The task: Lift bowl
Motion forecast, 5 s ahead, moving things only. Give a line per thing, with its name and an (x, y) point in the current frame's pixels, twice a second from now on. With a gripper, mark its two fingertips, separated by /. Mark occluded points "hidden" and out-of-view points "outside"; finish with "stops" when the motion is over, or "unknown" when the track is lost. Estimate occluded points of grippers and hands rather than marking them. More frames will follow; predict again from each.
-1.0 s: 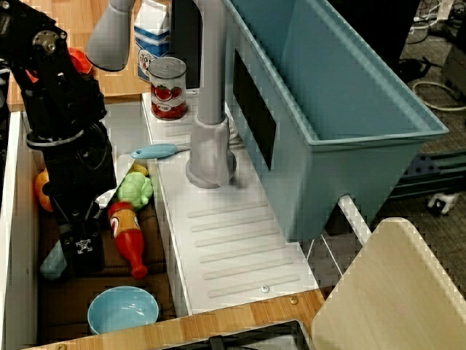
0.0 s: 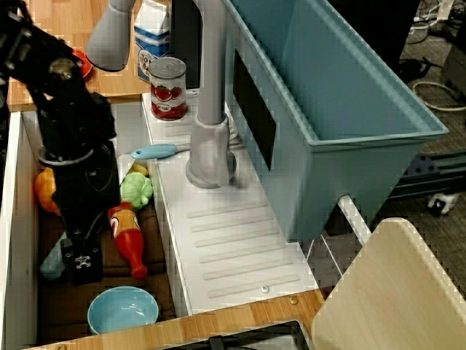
black robot gripper: (87, 281)/(86, 241) (102, 262)/(100, 223) (84, 262)/(84, 224) (91, 270)/(90, 231) (98, 277)/(96, 238) (118, 271)/(114, 233) (125, 278)/(120, 240) (125, 287)/(121, 248) (124, 297)/(120, 258) (123, 309)/(119, 269) (122, 311)/(118, 277)

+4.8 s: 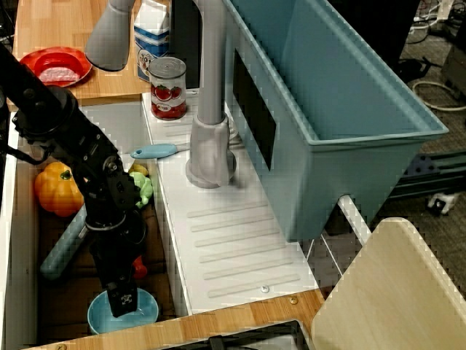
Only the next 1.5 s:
black robot gripper: (125, 314)/(120, 275) (118, 306)/(115, 279) (112, 303)/(111, 289) (106, 298)/(105, 289)

